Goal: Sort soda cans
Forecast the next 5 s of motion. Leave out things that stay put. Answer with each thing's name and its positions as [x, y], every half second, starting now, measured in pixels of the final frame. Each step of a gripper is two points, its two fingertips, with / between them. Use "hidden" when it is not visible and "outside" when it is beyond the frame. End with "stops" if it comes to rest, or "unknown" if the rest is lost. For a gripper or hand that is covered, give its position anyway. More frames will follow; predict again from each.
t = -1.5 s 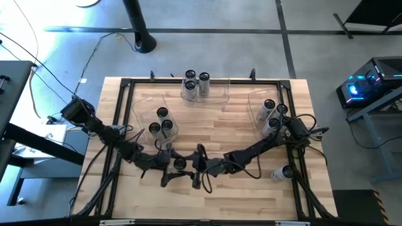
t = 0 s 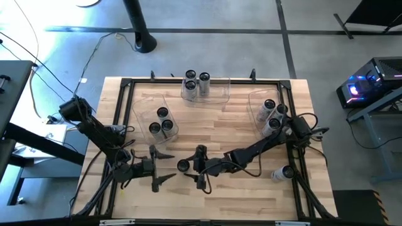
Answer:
silver soda can: [183, 168] [184, 167] [185, 166] [187, 163] [187, 161] [185, 163] [177, 155] [158, 128] [143, 113] [146, 118] [150, 123]
robot's left gripper: [174, 158]/[176, 174] [178, 159]/[179, 175] [181, 156]/[183, 171] [185, 153]/[188, 167] [193, 153]/[195, 168] [191, 155]/[193, 167] [184, 149]/[185, 161] [162, 115]/[166, 128] [140, 97]/[147, 106] [144, 104]/[150, 111] [152, 111]/[157, 119]
robot's right gripper: [184, 174]/[185, 161] [199, 170]/[201, 157] [202, 172]/[205, 158] [202, 172]/[205, 158] [202, 172]/[205, 158] [202, 171]/[206, 158] [203, 171]/[206, 158] [203, 171]/[206, 157] stops

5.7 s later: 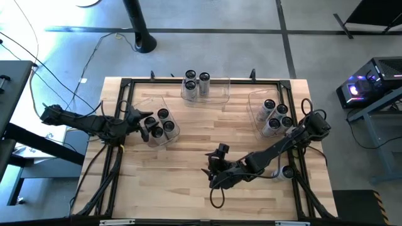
silver soda can: [152, 126] [153, 127] [153, 127] [153, 127] [153, 126] [157, 123] [162, 120] [166, 118] stops
silver soda can: [165, 119] [165, 119] [165, 119] [165, 119] [166, 118] [169, 116] [174, 113] [177, 112] stops
silver soda can: [160, 136] [160, 136] [160, 136] [160, 136] [160, 135] [164, 132] [168, 129] stops
silver soda can: [170, 130] [170, 130] [170, 130] [170, 130] [171, 129] [175, 126] [179, 123] stops
clear plastic bin: [156, 122] [156, 122] [156, 122] [156, 122] [157, 121] [160, 118] [165, 116] [169, 113] stops
robot's left gripper: [154, 113]/[159, 122] [151, 106]/[156, 116] [152, 122]/[152, 122] [136, 136]/[136, 136] [141, 130]/[141, 130] [141, 118]/[141, 118] [144, 112]/[144, 112] [146, 99]/[146, 99] [152, 100]/[152, 100] [157, 143]/[157, 143] [152, 133]/[152, 133]
robot's right gripper: [202, 168]/[205, 155] [202, 169]/[206, 155] [207, 174]/[210, 160] [207, 174]/[210, 160] [207, 173]/[210, 160] [207, 173]/[210, 159] [207, 173]/[210, 159] [206, 170]/[210, 157] [196, 152]/[199, 141] [199, 122]/[199, 121] [194, 120]/[194, 120]

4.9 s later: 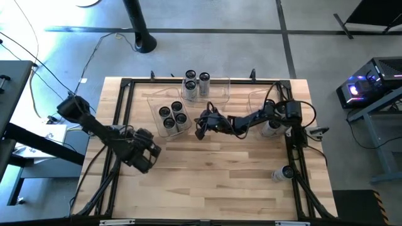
silver soda can: [190, 82] [191, 82] [192, 82] [193, 82] [193, 82] [194, 83] [196, 85] [200, 92] [199, 112] [200, 127] [200, 127]
silver soda can: [204, 84] [205, 84] [206, 84] [206, 83] [206, 83] [207, 85] [209, 87] [215, 93] [213, 112] [215, 125] [215, 125]
silver soda can: [190, 91] [191, 91] [192, 91] [193, 90] [193, 90] [194, 92] [196, 95] [201, 102] [201, 124] [205, 139] [205, 139]
clear plastic bin: [205, 90] [206, 90] [207, 90] [208, 90] [208, 90] [209, 91] [211, 93] [216, 99] [215, 117] [219, 131] [219, 131]
robot's left gripper: [153, 136]/[153, 136] [152, 126]/[152, 126] [153, 121]/[153, 121] [153, 125]/[153, 125] [155, 137]/[155, 137] stops
robot's right gripper: [195, 120]/[195, 120] [191, 125]/[191, 125] [190, 131]/[190, 131] [200, 126]/[200, 126] [207, 110]/[210, 105] [199, 108]/[200, 101] [201, 106]/[201, 105] [208, 116]/[208, 116] [212, 137]/[212, 137] [216, 149]/[216, 146] [206, 165]/[206, 157]

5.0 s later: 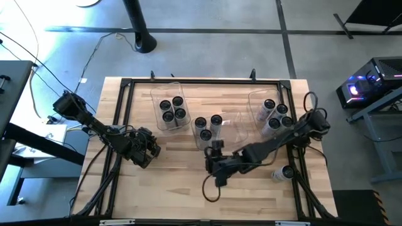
silver soda can: [200, 127] [200, 127] [200, 127] [195, 134] [201, 144] [208, 137] [208, 137] [208, 137] [204, 136] [199, 135] [199, 134]
silver soda can: [215, 125] [215, 125] [215, 125] [207, 126] [209, 131] [217, 125] [217, 125] [217, 125] [211, 124] [204, 122] [202, 121]
silver soda can: [205, 139] [205, 139] [205, 139] [204, 144] [214, 149] [220, 143] [220, 143] [220, 143] [216, 140] [212, 136] [212, 135]
clear plastic bin: [219, 131] [219, 131] [219, 131] [213, 130] [215, 132] [224, 128] [224, 128] [223, 128] [217, 126] [209, 123] [208, 121]
clear plastic bin: [268, 114] [268, 114] [268, 114] [268, 114] [268, 114] [268, 114] [268, 114] [269, 111] [272, 107] stops
robot's left gripper: [155, 137]/[157, 138] [155, 137]/[157, 138] [155, 137]/[157, 138] [155, 137]/[157, 138] [155, 137]/[157, 138] [155, 137]/[157, 139] [155, 137]/[157, 139] [153, 134]/[155, 136] [149, 125]/[149, 125] [155, 116]/[155, 116] [152, 115]/[152, 115]
robot's right gripper: [206, 165]/[206, 157] [196, 155]/[199, 147] [197, 152]/[198, 148] [199, 155]/[199, 155] [218, 159]/[218, 159] [224, 159]/[224, 153] [244, 157]/[246, 152] [243, 142]/[243, 142] [233, 131]/[234, 131] [227, 119]/[227, 119] [229, 109]/[229, 109]

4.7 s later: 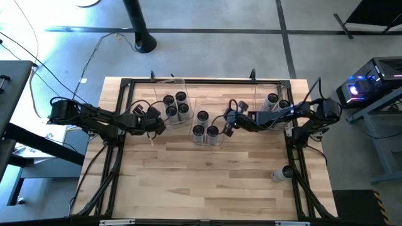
silver soda can: [170, 105] [170, 105] [170, 105] [171, 105] [171, 105] [172, 105] [176, 103] [173, 102] [168, 101] [164, 100] [163, 100]
silver soda can: [173, 116] [171, 116] [171, 116] [174, 115] [174, 115] [174, 115] [176, 113] [171, 111] [166, 110] [164, 110] [162, 109]
silver soda can: [184, 113] [183, 113] [183, 113] [185, 112] [185, 112] [186, 112] [187, 113] [183, 112] [177, 111] [175, 110] [174, 109]
silver soda can: [199, 134] [199, 134] [199, 134] [200, 134] [202, 132] [203, 132] [203, 131] [199, 123] [195, 116] [192, 113] [192, 112]
silver soda can: [202, 121] [202, 121] [202, 121] [203, 121] [205, 119] [206, 119] [207, 118] [203, 110] [198, 104] [195, 101] [195, 100]
silver soda can: [212, 135] [212, 134] [212, 134] [213, 134] [216, 133] [217, 132] [217, 132] [212, 123] [208, 116] [205, 113] [205, 112]
clear plastic bin: [208, 122] [208, 121] [208, 121] [210, 121] [211, 119] [212, 119] [212, 118] [209, 110] [204, 104] [200, 101] [200, 100]
robot's left gripper: [156, 114]/[156, 114] [150, 117]/[150, 117] [146, 112]/[146, 112] [151, 98]/[151, 98] [147, 93]/[147, 93] [154, 90]/[154, 90] [158, 86]/[158, 86] [157, 96]/[157, 96] [156, 103]/[156, 103] [158, 106]/[158, 106] [156, 109]/[156, 109]
robot's right gripper: [226, 115]/[226, 115] [230, 116]/[230, 116] [221, 164]/[221, 164] [214, 148]/[214, 148] [223, 144]/[223, 144] [238, 147]/[238, 147] [235, 127]/[235, 127] [224, 115]/[224, 115] [220, 110]/[220, 110] [217, 106]/[217, 106] [227, 110]/[227, 110]

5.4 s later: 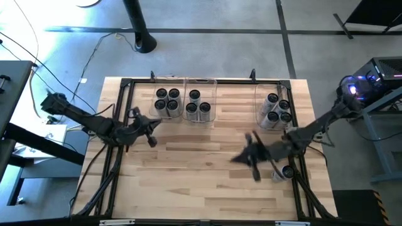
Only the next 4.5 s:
silver soda can: [283, 173] [283, 173] [283, 173] [283, 173] [283, 173] [281, 172] [253, 139] [221, 99] [212, 90] [207, 98]
robot's left gripper: [162, 119]/[162, 119] [165, 128]/[165, 128] stops
robot's right gripper: [230, 159]/[230, 159] [228, 182]/[226, 170] [270, 177]/[278, 165] [281, 176]/[292, 167] [283, 173]/[294, 164] [285, 178]/[294, 170] [252, 156]/[260, 148] [227, 95]/[234, 86] [214, 91]/[220, 84] [208, 99]/[213, 93]

